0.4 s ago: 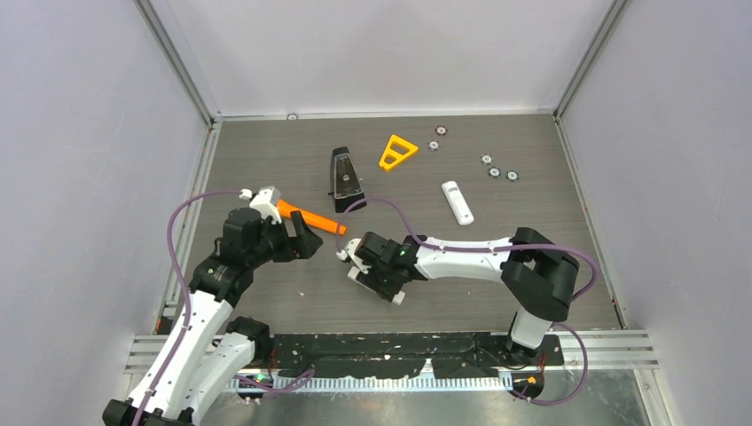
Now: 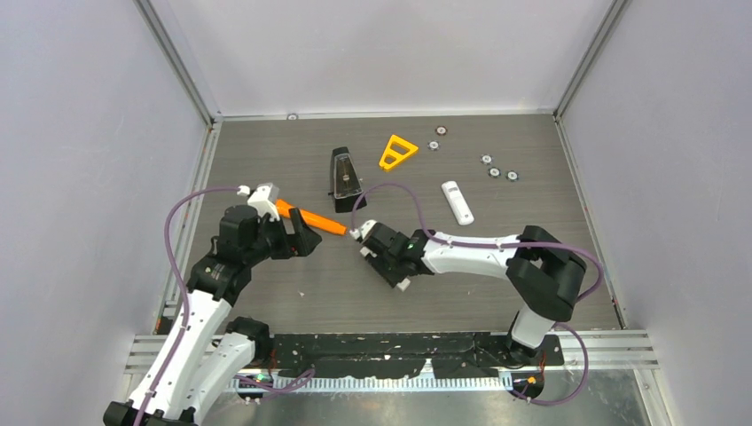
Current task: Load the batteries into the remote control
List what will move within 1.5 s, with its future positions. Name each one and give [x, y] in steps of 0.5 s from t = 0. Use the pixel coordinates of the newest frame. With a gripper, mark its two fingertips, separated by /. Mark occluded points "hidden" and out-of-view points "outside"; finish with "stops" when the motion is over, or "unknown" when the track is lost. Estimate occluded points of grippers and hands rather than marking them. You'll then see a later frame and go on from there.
slim white remote control: [385, 268] [416, 224] [423, 214] [423, 214]
robot's left gripper: [293, 238]/[320, 236] [288, 237]/[319, 233] [277, 245]/[309, 242] [249, 260]/[283, 260]
robot's right gripper: [390, 276]/[398, 268] [423, 231]/[433, 227] [415, 222]/[445, 215] [491, 193]/[529, 201]

